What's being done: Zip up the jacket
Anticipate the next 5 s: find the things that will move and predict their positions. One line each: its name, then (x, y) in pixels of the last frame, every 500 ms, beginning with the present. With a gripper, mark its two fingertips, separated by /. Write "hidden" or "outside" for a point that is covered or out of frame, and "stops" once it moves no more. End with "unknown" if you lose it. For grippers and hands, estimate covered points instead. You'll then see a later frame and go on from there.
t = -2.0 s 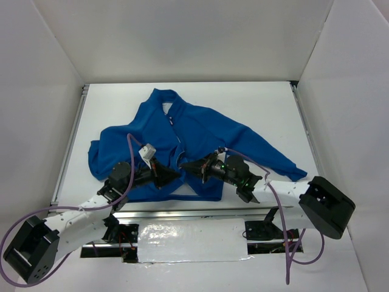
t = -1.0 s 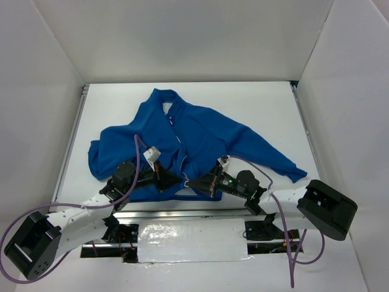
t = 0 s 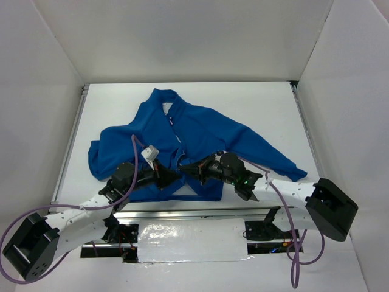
left gripper: (182, 175)/(181, 177) (179, 179)/(179, 181) (181, 180)/(181, 181) (183, 180)/(182, 181) (181, 178)/(181, 180) (183, 179)/(183, 181) (186, 182)/(185, 184) stops
right gripper: (180, 167)/(181, 169) (181, 174)/(182, 177) (189, 172)/(191, 175) (189, 174)/(191, 178) (192, 182)/(194, 185) (193, 182)/(194, 184) (193, 181)/(195, 183) (193, 180)/(198, 186) (193, 193)/(201, 200) (187, 194)/(192, 200) (184, 191)/(187, 195)

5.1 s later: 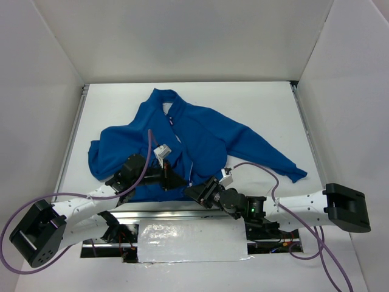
blue zip-up jacket: (182, 148) (182, 148) (182, 148) (182, 148) (182, 148) (183, 149) (184, 150) (184, 150) (186, 138) (190, 128) (190, 130)
left gripper: (188, 182)/(187, 184) (188, 182)/(187, 184) (188, 182)/(188, 184) (188, 181)/(188, 183) (189, 182)/(188, 183) (190, 188)/(189, 189) (187, 192)/(186, 193) (180, 188)/(179, 189) (179, 164)/(178, 166) (188, 157)/(186, 159) (191, 174)/(190, 176)
right gripper: (184, 190)/(187, 194) (185, 189)/(186, 192) (186, 188)/(186, 190) (188, 182)/(189, 184) (191, 179)/(191, 181) (191, 166)/(192, 168) (192, 154)/(196, 157) (194, 154)/(203, 159) (200, 137)/(209, 141) (210, 137)/(218, 141) (202, 159)/(209, 163)

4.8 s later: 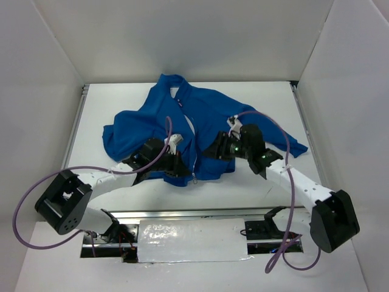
left gripper: (191, 173)/(190, 175) (190, 175)/(189, 177) (192, 177)/(191, 179) (192, 177)/(191, 179) (185, 157)/(194, 177) (192, 119)/(198, 143) (201, 121)/(199, 140) (190, 137)/(187, 140) (176, 145)/(174, 147) (172, 151)/(169, 152) (140, 126)/(153, 154)
right gripper: (202, 152)/(210, 156) (201, 172)/(207, 175) (193, 185)/(201, 188) (192, 190)/(199, 193) (191, 186)/(198, 190) (198, 184)/(205, 189) (203, 182)/(211, 188) (203, 184)/(211, 190) (202, 185)/(209, 191) (197, 186)/(205, 191) (194, 183)/(202, 188)

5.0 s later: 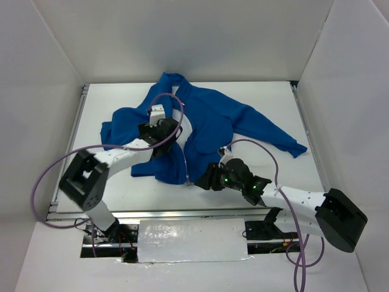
left gripper: (140, 125)/(152, 153) (164, 153)/(175, 174) (184, 174)/(184, 180) (187, 178)/(185, 181) (185, 179)/(185, 181) (188, 178)/(187, 180) (189, 177)/(188, 178) (188, 177)/(188, 179) (188, 178)/(188, 180) (189, 181)/(188, 183) (188, 185)/(187, 187)
right gripper: (194, 183)/(202, 189) (197, 177)/(204, 184) (196, 178)/(204, 184) (194, 180)/(201, 186) (188, 186)/(194, 189) (186, 186)/(192, 189) (184, 184)/(188, 188) (185, 183)/(186, 186) (187, 179)/(188, 181) (186, 167)/(187, 169) (189, 143)/(190, 145)

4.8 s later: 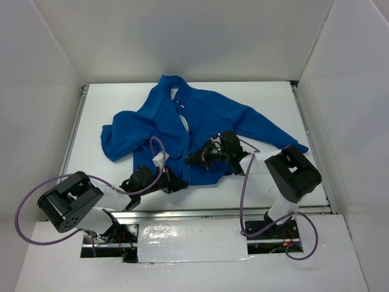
blue zip-up jacket: (188, 131) (190, 133) (194, 133) (203, 129) (208, 132) (210, 131) (210, 133) (205, 140) (202, 143) stops
left gripper: (189, 184)/(188, 186) (186, 187)/(185, 189) (182, 186)/(182, 188) (178, 177)/(177, 179) (168, 177)/(168, 179) (170, 177)/(169, 179) (169, 176)/(174, 181) (156, 174)/(175, 187) (158, 171)/(179, 181) (179, 164)/(198, 171) (203, 147)/(220, 156)
right gripper: (185, 159)/(185, 161) (194, 121)/(195, 123) (204, 89)/(205, 91) (214, 67)/(215, 69) (221, 68)/(221, 69) (226, 63)/(226, 65) (220, 67)/(221, 69) (197, 99)/(197, 100) (193, 128)/(193, 130) (203, 135)/(204, 137) (213, 133)/(213, 135)

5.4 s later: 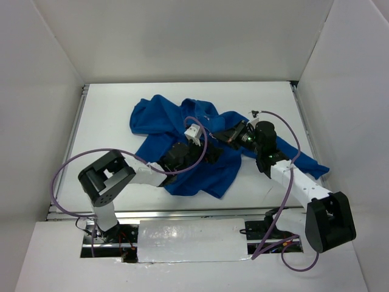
blue zip-up jacket: (203, 144) (203, 144) (204, 144) (204, 145) (205, 145) (208, 141) (212, 135) stops
left gripper: (210, 143)/(223, 150) (211, 142)/(214, 146) (207, 143)/(210, 146) (204, 145)/(205, 148) (198, 138)/(200, 142) (186, 126)/(192, 135) (163, 123)/(174, 139) (139, 122)/(151, 140) (103, 121)/(121, 135) (78, 139)/(97, 146) (74, 146)/(93, 151)
right gripper: (213, 134)/(213, 136) (211, 128)/(211, 130) (205, 115)/(206, 116) (201, 104)/(202, 106) (211, 93)/(211, 95) (224, 75)/(225, 77) (237, 63)/(241, 68) (245, 70)/(255, 83) (256, 120)/(264, 138) (267, 153)/(273, 175) (277, 159)/(282, 182)

